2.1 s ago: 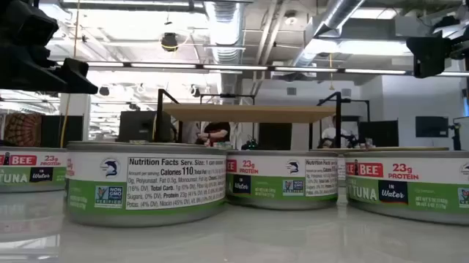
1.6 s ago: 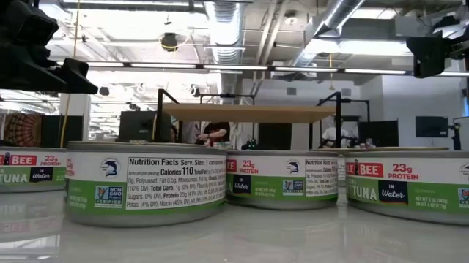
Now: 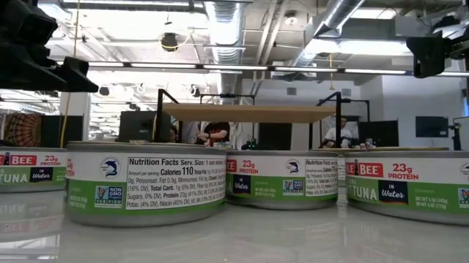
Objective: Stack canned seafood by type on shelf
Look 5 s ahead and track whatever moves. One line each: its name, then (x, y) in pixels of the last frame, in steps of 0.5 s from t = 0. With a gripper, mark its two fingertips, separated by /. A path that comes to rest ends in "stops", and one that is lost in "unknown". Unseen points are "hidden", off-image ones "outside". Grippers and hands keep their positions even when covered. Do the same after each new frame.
robot's left gripper: (95, 89)/(69, 88) (110, 25)/(90, 6) (109, 29)/(90, 2) (116, 40)/(105, 19) (116, 42)/(105, 19) (112, 39)/(95, 19) (123, 70)/(119, 58) (135, 65)/(134, 56) (145, 49)/(142, 34) (143, 82)/(143, 71) (161, 73)/(162, 65)
robot's right gripper: outside/(408, 47) outside/(408, 42) outside/(408, 27) outside/(409, 4) outside outside (362, 41)/(356, 57) (333, 38)/(331, 53) (321, 12)/(317, 32) (373, 92)/(370, 101) (412, 132)/(408, 139)

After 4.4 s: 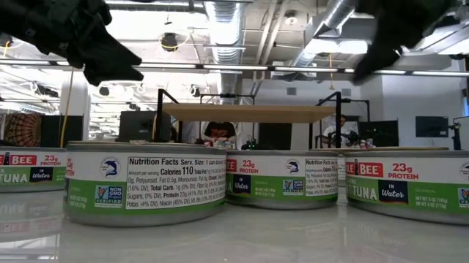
blue-label seafood can with gold lid: (408, 167) (408, 167) (408, 167) (410, 167) (422, 156) (427, 156) (430, 156) (432, 156) (429, 156) (426, 156) (392, 133)
robot's left gripper: (143, 78)/(141, 66) (157, 70)/(158, 62) (182, 73)/(183, 66) (206, 66)/(206, 60) (218, 49)/(215, 38) (223, 45)/(222, 35) (215, 58)/(216, 53) (212, 61)/(213, 59) (211, 64)/(211, 61) (207, 69)/(204, 66) (209, 61)/(205, 56)
robot's right gripper: (355, 76)/(352, 86) (402, 121)/(399, 128) (409, 147)/(407, 154) (411, 160)/(411, 161) (413, 167)/(413, 167) (414, 155)/(414, 155) (425, 87)/(419, 100) (455, 138)/(445, 131) (424, 133)/(434, 127) (411, 144)/(433, 137) (419, 141)/(429, 135)

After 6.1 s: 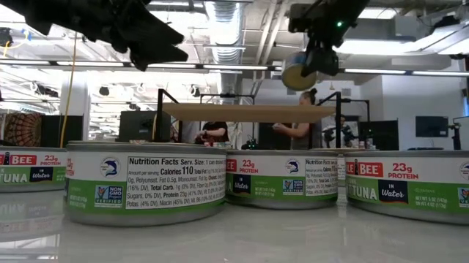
blue-label seafood can with gold lid: (299, 72) (295, 80) (290, 88) (289, 94) (290, 98) stops
blue-label seafood can with gold lid: (345, 167) (345, 167) (345, 167) (345, 167) (345, 167) (345, 167) (345, 167) (359, 167) (393, 167) (427, 167) (428, 167)
robot's left gripper: (185, 56)/(181, 41) (176, 51)/(169, 34) (175, 54)/(168, 37) (174, 55)/(167, 38) (174, 54)/(166, 37) (171, 60)/(163, 43) (174, 50)/(166, 30) (176, 45)/(168, 24) (175, 45)/(166, 25) (176, 42)/(167, 22) (177, 40)/(168, 21)
robot's right gripper: (302, 73)/(303, 59) (295, 91)/(293, 77) (293, 95)/(291, 78) (296, 98)/(295, 81) (296, 92)/(295, 77) (320, 90)/(315, 82) (339, 120)/(343, 115) (358, 153)/(363, 146) (421, 158)/(418, 152) (423, 120)/(425, 125) (421, 139)/(422, 144)

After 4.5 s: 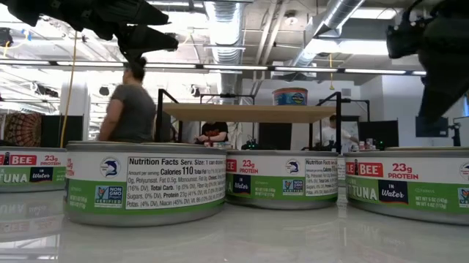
blue-label seafood can with gold lid: (427, 167) (428, 167) (429, 167) (429, 163) (429, 156) (429, 155) (428, 155) (428, 155) (426, 155) (415, 149) (364, 88)
robot's left gripper: (176, 42)/(167, 22) (177, 40)/(168, 21) (177, 40)/(168, 21) (175, 40)/(166, 19) (175, 42)/(165, 21) (175, 40)/(165, 20) (176, 40)/(166, 20) (176, 40)/(166, 20) (175, 41)/(166, 21) (179, 7)/outside (173, 8)/outside
robot's right gripper: (423, 120)/(425, 125) (421, 139)/(422, 144) (424, 156)/(424, 158) (432, 165)/(432, 165) (433, 169)/(434, 169) (414, 123)/(416, 124) (407, 99)/(414, 102) (421, 119)/(430, 113) (432, 147)/(441, 138) (426, 142)/(429, 135) (372, 79)/(368, 71)

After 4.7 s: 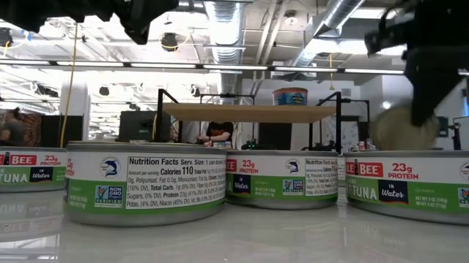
blue-label seafood can with gold lid: (405, 137) (338, 56) (315, 59) (291, 61) (283, 66) (284, 73) (287, 76) (288, 77) stops
robot's left gripper: outside (170, 15)/outside (174, 22)/outside (173, 32)/(161, 4) (171, 31)/(158, 2) (169, 34)/(156, 6) (169, 34)/(156, 6) (169, 33)/(156, 5) (168, 36)/(155, 7) (164, 69)/(155, 52) (168, 60)/(161, 45)
robot's right gripper: (414, 123)/(414, 115) (349, 53)/(346, 43) (313, 43)/(312, 27) (293, 59)/(290, 45) (291, 71)/(289, 59) (294, 81)/(291, 69) (293, 82)/(290, 69) (296, 84)/(292, 70) (298, 79)/(292, 65) (304, 55)/(304, 54) (347, 96)/(347, 104)

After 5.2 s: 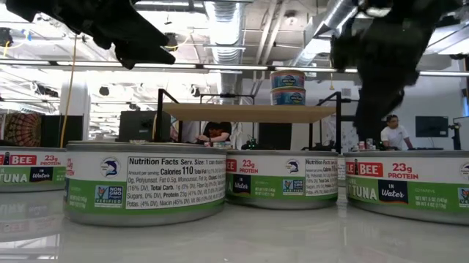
green and white tuna can: (364, 169) (364, 169) (365, 168) (369, 162) (361, 150) (360, 150) (361, 150) (361, 150) (361, 150) (361, 149) (337, 129)
robot's left gripper: (173, 60)/(167, 45) (173, 60)/(167, 46) (155, 44)/(136, 28) (140, 30)/(110, 11) (140, 31)/(112, 13) (142, 29)/(113, 12) (147, 33)/(123, 18) (147, 32)/(122, 21) (158, 39)/(149, 35) (151, 37)/(128, 28) (123, 23)/outside
robot's right gripper: (354, 130)/(357, 137) (357, 143)/(359, 147) (360, 165)/(362, 167) (365, 170)/(365, 170) (369, 175)/(371, 175) (365, 133)/(367, 133) (357, 91)/(356, 95) (349, 95)/(364, 107) (351, 121)/(369, 119) (351, 149)/(369, 141) (349, 137)/(355, 131)

